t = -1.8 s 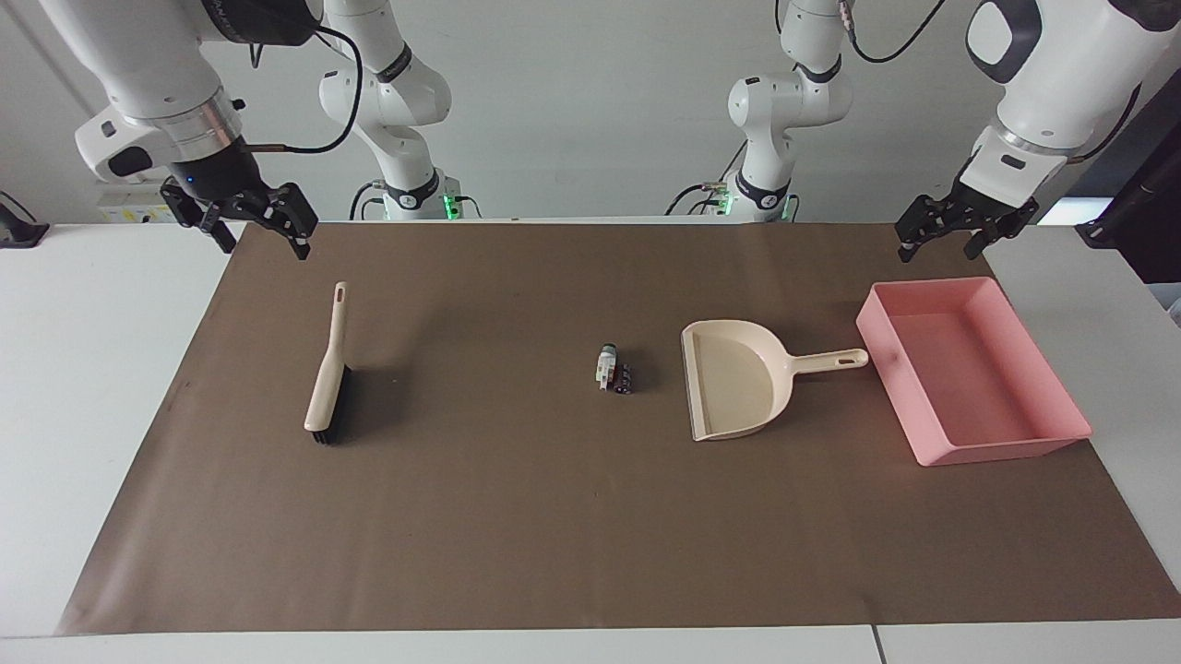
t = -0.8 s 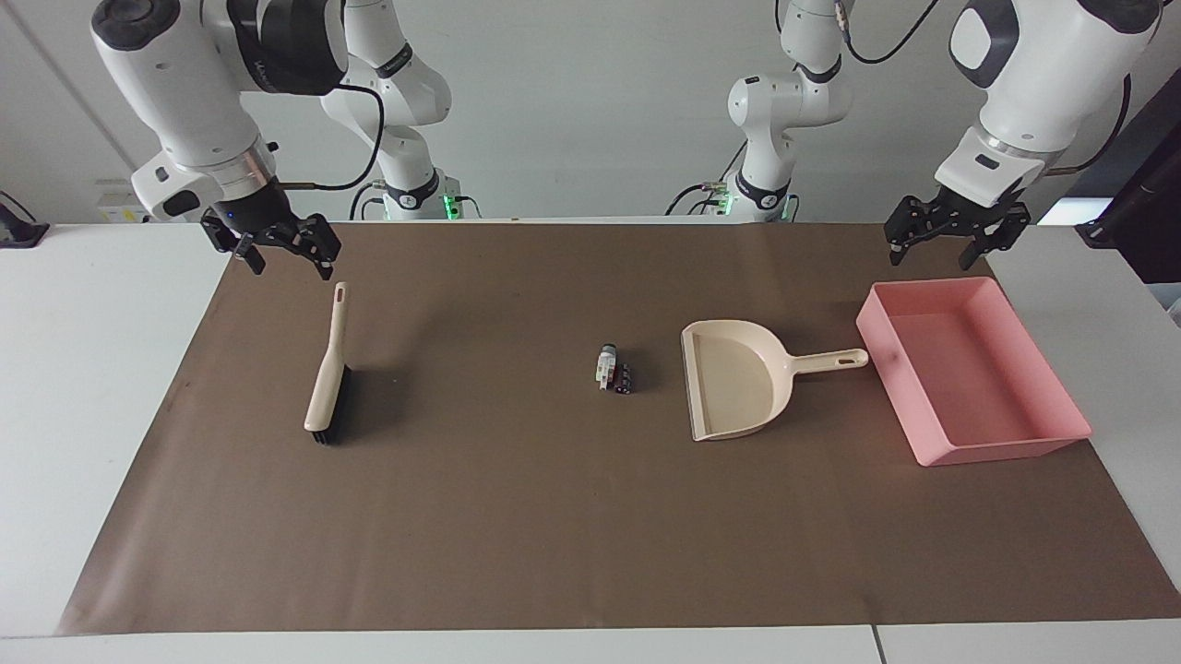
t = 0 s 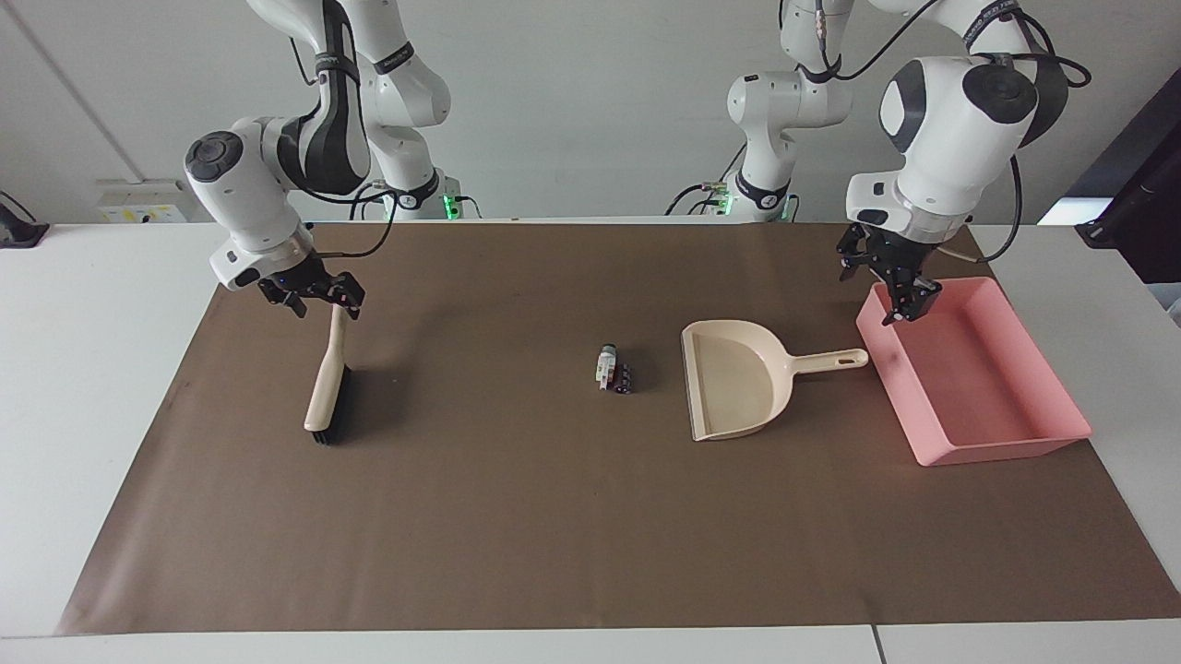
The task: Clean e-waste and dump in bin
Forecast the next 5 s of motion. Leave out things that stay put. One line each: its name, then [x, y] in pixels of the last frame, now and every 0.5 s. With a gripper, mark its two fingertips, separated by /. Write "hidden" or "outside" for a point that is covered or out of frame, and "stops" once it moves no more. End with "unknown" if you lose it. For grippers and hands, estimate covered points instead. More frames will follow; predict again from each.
beige hand brush: [330, 376] [330, 376] [330, 376] [330, 376] [331, 375] [332, 374] [346, 370] [451, 351] [520, 342] [558, 342] [602, 345]
beige dustpan: [745, 376] [745, 376] [745, 376] [745, 376] [745, 377] [744, 378] [750, 374] [742, 373] [728, 373] [714, 374] [706, 373]
robot's left gripper: [850, 280]/[890, 320] [815, 314]/[839, 355] [810, 334]/[829, 374] [794, 343]/[813, 382] [797, 345]/[815, 379] [798, 355]/[806, 370] [809, 349]/[816, 364] [807, 345]/[813, 360] [785, 353]/[789, 369] [770, 357]/[773, 372] [764, 355]/[768, 370]
robot's right gripper: [305, 315]/[354, 317] [315, 327]/[362, 329] [318, 329]/[364, 329] [326, 332]/[359, 331] [327, 331]/[359, 331] [340, 329]/[352, 330] [348, 319]/[362, 318] [435, 308]/[449, 306] [518, 290]/[531, 290] [551, 296]/[564, 297] [602, 303]/[614, 304]

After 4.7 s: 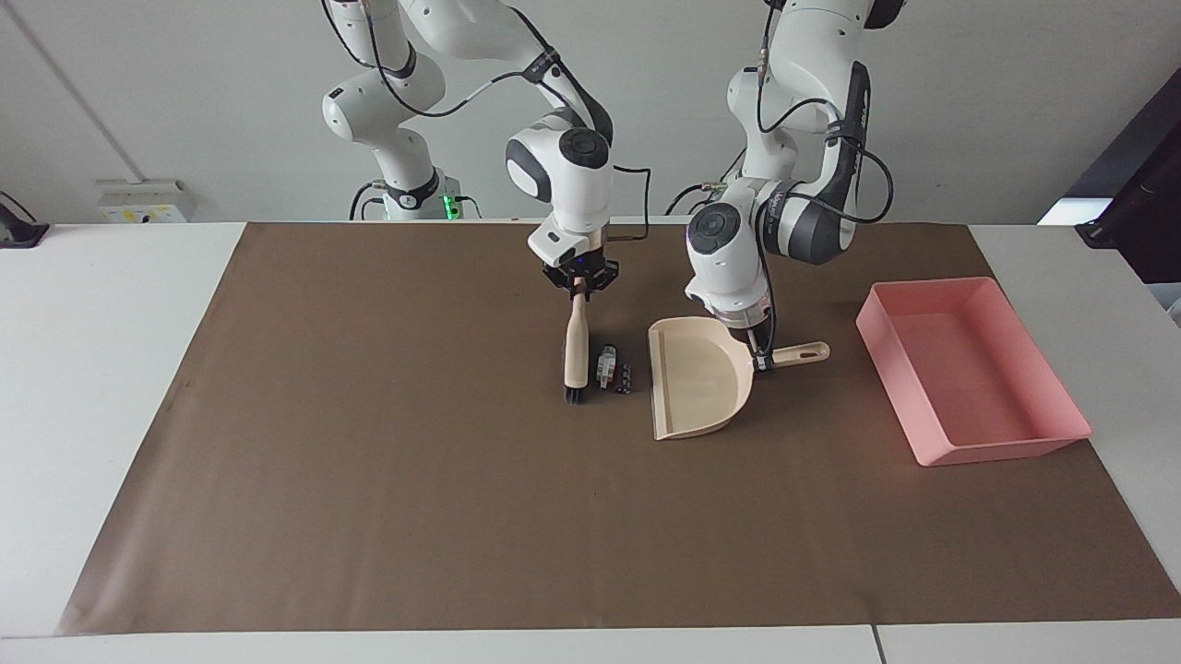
beige hand brush: [578, 343] [626, 348] [664, 353] [669, 350] [632, 337] [502, 356] [376, 379] [318, 384] stops
beige dustpan: [709, 374] [704, 371] [703, 371] [709, 373] [729, 369] [788, 361] [903, 342] [1001, 322] [1017, 337] [1035, 348] [1041, 338]
white and green switch: [605, 367] [646, 370] [685, 372] [696, 374] [716, 371] [773, 363] [891, 343] [990, 326] [1004, 341] [987, 357] hidden
small black electronic component: [622, 380] [667, 383] [715, 388] [727, 391] [753, 389] [813, 381] [935, 362] [1034, 340] [1034, 351] [1012, 361] [940, 366]
robot's left gripper: [767, 356]/[770, 371] [762, 354]/[764, 369] [761, 354]/[764, 369] [766, 358]/[769, 373] [791, 354]/[795, 370] [841, 346]/[847, 362] [974, 320]/[985, 335] [1078, 295]/[1091, 310] [1092, 310]/[1103, 326] [1117, 307]/[1129, 323] [1121, 288]/[1133, 304]
robot's right gripper: [575, 299]/[588, 299] [628, 309]/[640, 309] [669, 312]/[682, 311] [669, 308]/[681, 307] [631, 289]/[645, 288] [508, 296]/[522, 297] [373, 326]/[387, 325] [320, 330]/[334, 329] [321, 333]/[335, 332] [317, 336]/[330, 335] [308, 335]/[340, 333]

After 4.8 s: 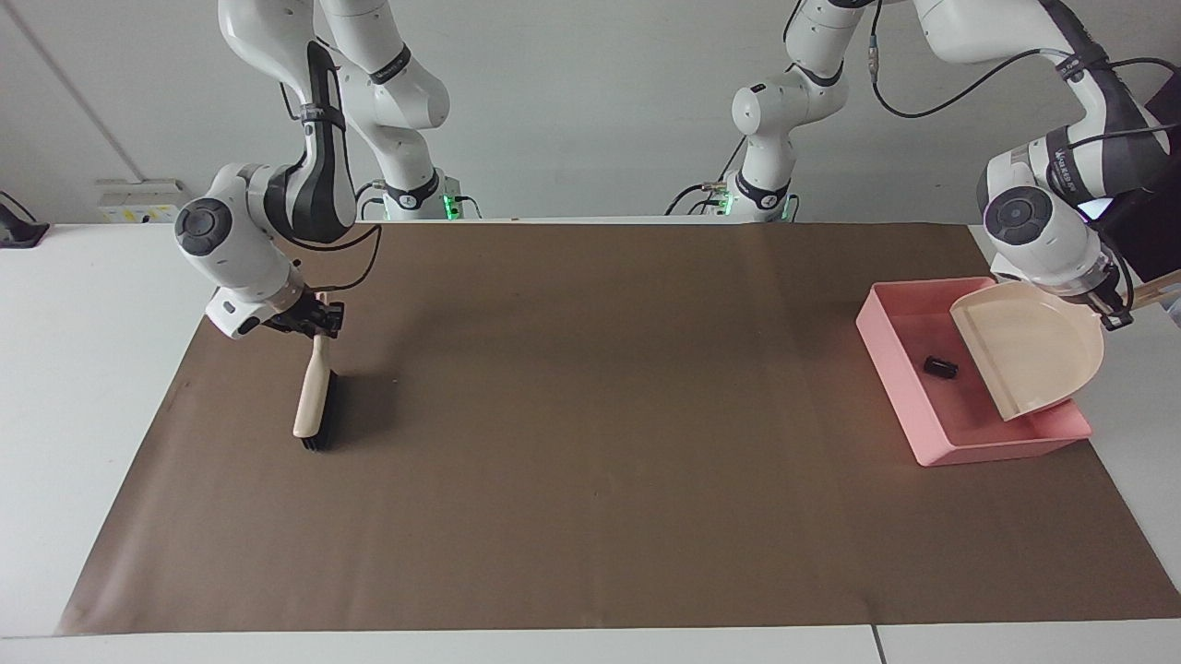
beige dustpan: [1037, 343] [1047, 329] [1057, 316] [1021, 310] [952, 324] [849, 338] [780, 345] [751, 350] [739, 351] stops
robot's left gripper: [1117, 298]/[1128, 314] [1128, 274]/[1139, 291] [1131, 248]/[1145, 265] [1115, 235]/[1130, 251] [1032, 273]/[1047, 288] [919, 306]/[927, 322] [834, 327]/[838, 343] [809, 336]/[811, 351] [794, 339]/[797, 354] [797, 323]/[809, 356] [821, 304]/[871, 321]
robot's right gripper: [315, 336]/[332, 335] [291, 328]/[344, 324] [293, 301]/[353, 304] [254, 227]/[317, 239] [239, 238]/[300, 252] stops

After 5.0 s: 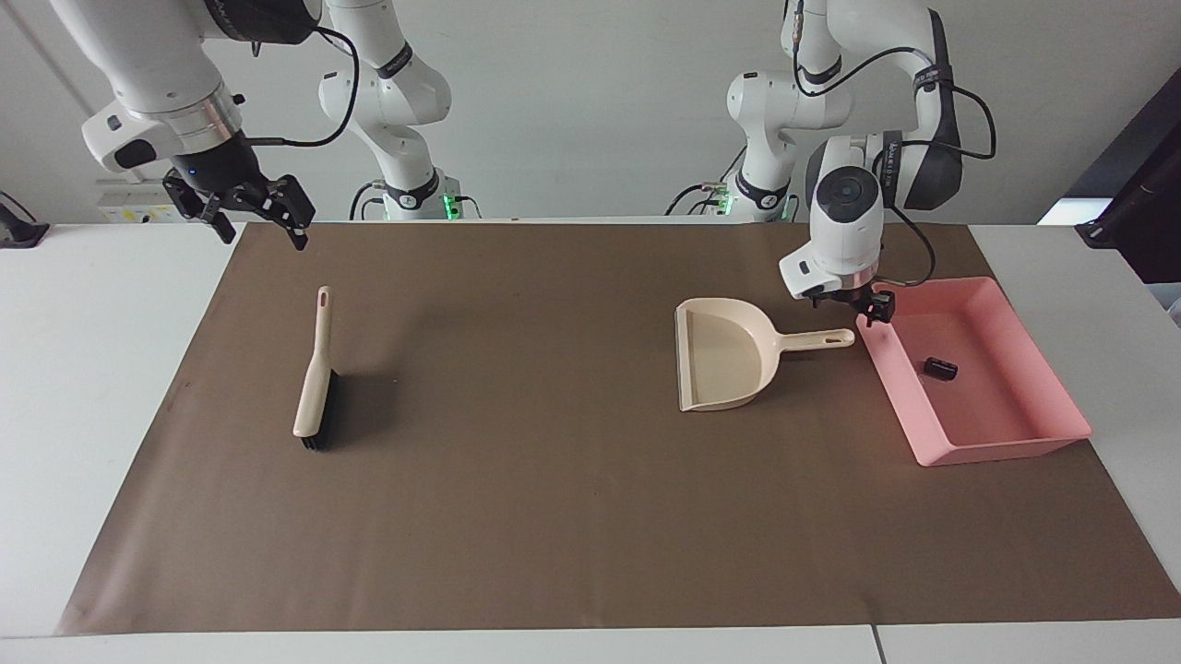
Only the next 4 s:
robot's left gripper: [820, 305]/[871, 320] [854, 307]/[909, 303] [899, 271]/[957, 263] [918, 251]/[977, 246] [923, 249]/[982, 244] [926, 248]/[985, 243] [928, 247]/[986, 243] [919, 246]/[978, 243] [913, 246]/[972, 243]

